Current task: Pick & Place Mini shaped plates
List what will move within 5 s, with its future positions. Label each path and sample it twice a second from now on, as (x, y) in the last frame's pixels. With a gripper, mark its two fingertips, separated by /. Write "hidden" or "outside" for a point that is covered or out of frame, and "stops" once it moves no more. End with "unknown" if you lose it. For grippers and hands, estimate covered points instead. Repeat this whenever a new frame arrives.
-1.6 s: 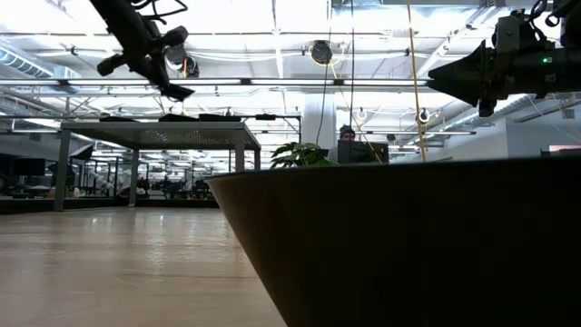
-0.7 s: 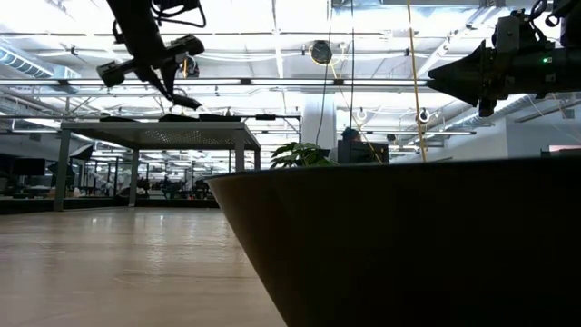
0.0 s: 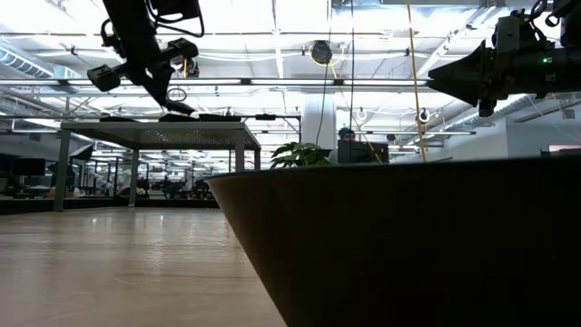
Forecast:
robot's left gripper: (163, 105)/(165, 104) (159, 107)/(171, 101) (189, 68)/(200, 62) (244, 13)/(250, 4) outside outside outside outside outside outside outside
robot's right gripper: (432, 86)/(433, 93) (432, 86)/(433, 93) (432, 86)/(433, 93) (432, 86)/(433, 93) (432, 86)/(433, 93) (433, 69)/(434, 78) (427, 90)/(431, 100) (411, 135)/(426, 140) (405, 179)/(421, 181) (414, 195)/(424, 191) (417, 193)/(418, 193)

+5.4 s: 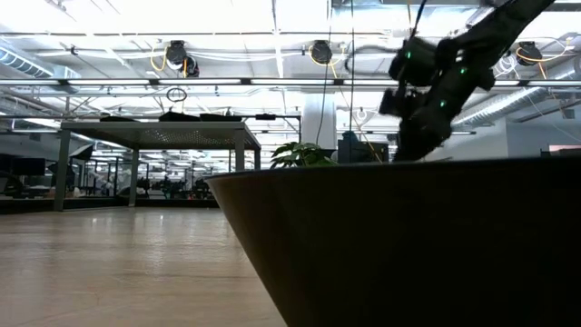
robot's left gripper: outside outside outside outside (296, 38)/(301, 21) (313, 79)/(319, 63) (295, 148)/(297, 150) (294, 186)/(293, 193) (288, 205)/(283, 215) (295, 205)/(294, 205) (313, 55)/(313, 55)
robot's right gripper: (385, 166)/(385, 166) (324, 155)/(324, 155) (323, 187)/(320, 184) (358, 50)/(353, 58) outside/(421, 11) (446, 30)/(439, 41) (434, 80)/(428, 90) (436, 77)/(430, 88) (435, 78)/(430, 90) stops

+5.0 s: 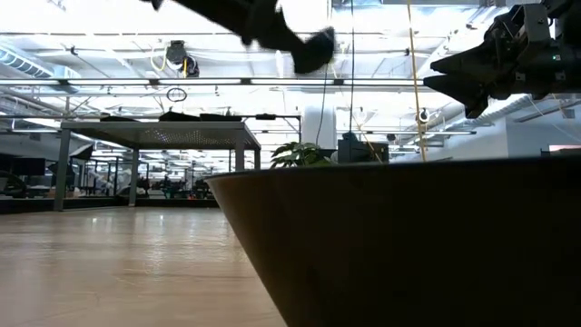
dark rounded mini plate: (314, 52) (198, 53) (140, 88) (130, 101) (129, 107) (127, 113) stops
robot's left gripper: (313, 55)/(313, 55) (200, 47)/(200, 47) (142, 91)/(142, 92) (128, 106)/(129, 106) (125, 105)/(126, 107) (134, 97)/(140, 103) (149, 84)/(154, 91) (144, 98)/(148, 107) (152, 91)/(156, 101) (149, 105)/(151, 117) (144, 103)/(146, 116)

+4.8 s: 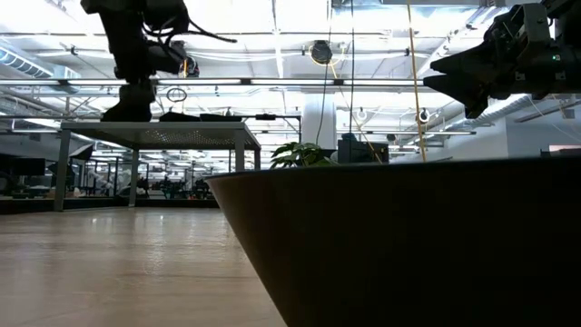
robot's left gripper: (149, 102)/(151, 114) (152, 96)/(154, 109) (186, 94)/(193, 99) (233, 42)/(241, 31) outside outside outside outside outside outside outside
robot's right gripper: (435, 81)/(430, 93) (435, 81)/(430, 93) (435, 81)/(430, 93) (435, 81)/(430, 93) (435, 81)/(430, 93) (436, 53)/(430, 73) (443, 24)/(434, 48) (443, 22)/(434, 46) (433, 13)/(424, 36) (508, 101)/(474, 114) (527, 201)/(482, 202)

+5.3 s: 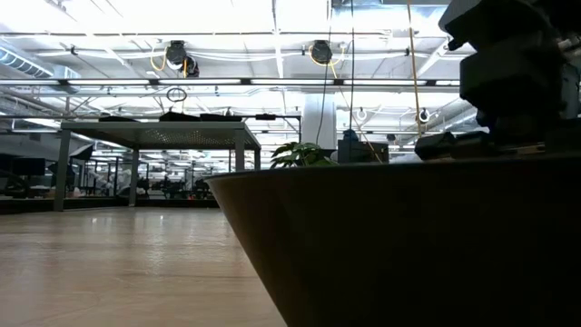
dark footed mini plate: hidden hidden (202, 165) (203, 178) (204, 199) (204, 212) stops
robot's right gripper: (524, 233)/(487, 230) (470, 208)/(469, 208) (276, 164)/(276, 164) (224, 181)/(224, 181) (227, 175)/(233, 181) (335, 96)/(330, 101) (566, 129)/(528, 140) outside/(565, 156) outside outside outside

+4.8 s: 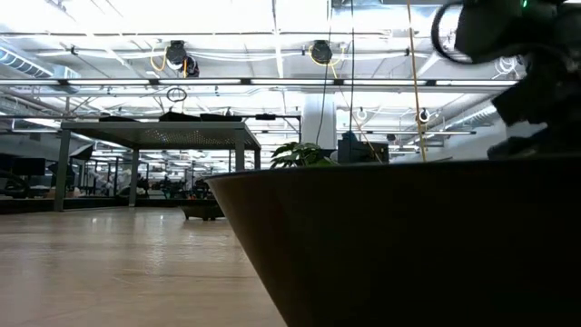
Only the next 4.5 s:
dark footed mini plate: (204, 212) (204, 212) (204, 212) (204, 212) (204, 212) (204, 212) (204, 212) (204, 212) (205, 212) (211, 179)
robot's left gripper: outside outside outside outside outside (219, 59)/(209, 45) (219, 153)/(203, 162) (211, 204)/(194, 219) (202, 217)/(194, 223) (199, 204)/(198, 205)
robot's right gripper: outside (443, 149)/(443, 149) (294, 172)/(294, 172) (278, 179)/(280, 182) (302, 99)/(304, 110) (375, 19)/(375, 30) (419, 41)/(420, 53) (420, 53)/(420, 66) (427, 63)/(425, 78) (428, 68)/(426, 82)

